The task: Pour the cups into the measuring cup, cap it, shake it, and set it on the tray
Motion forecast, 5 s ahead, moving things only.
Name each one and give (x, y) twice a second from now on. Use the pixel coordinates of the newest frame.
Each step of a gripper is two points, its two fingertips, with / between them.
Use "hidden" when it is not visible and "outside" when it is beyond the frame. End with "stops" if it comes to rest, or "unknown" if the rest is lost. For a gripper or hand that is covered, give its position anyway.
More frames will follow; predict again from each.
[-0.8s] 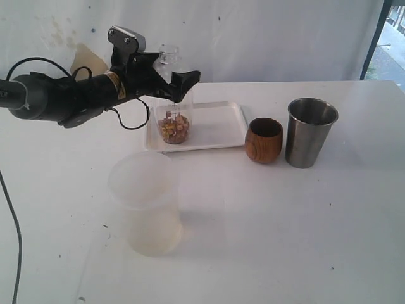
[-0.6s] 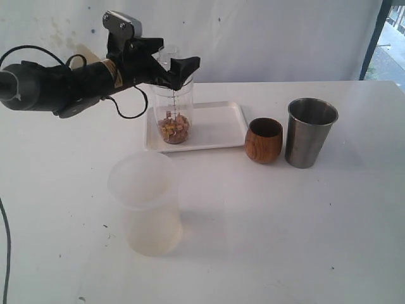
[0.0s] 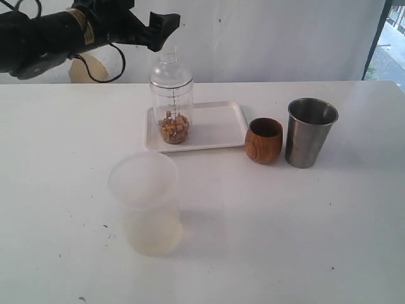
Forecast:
robot's left gripper: (137, 4)/(180, 22) outside (2, 54)/(67, 83) outside/(29, 166) outside/(23, 160) outside outside outside outside outside outside

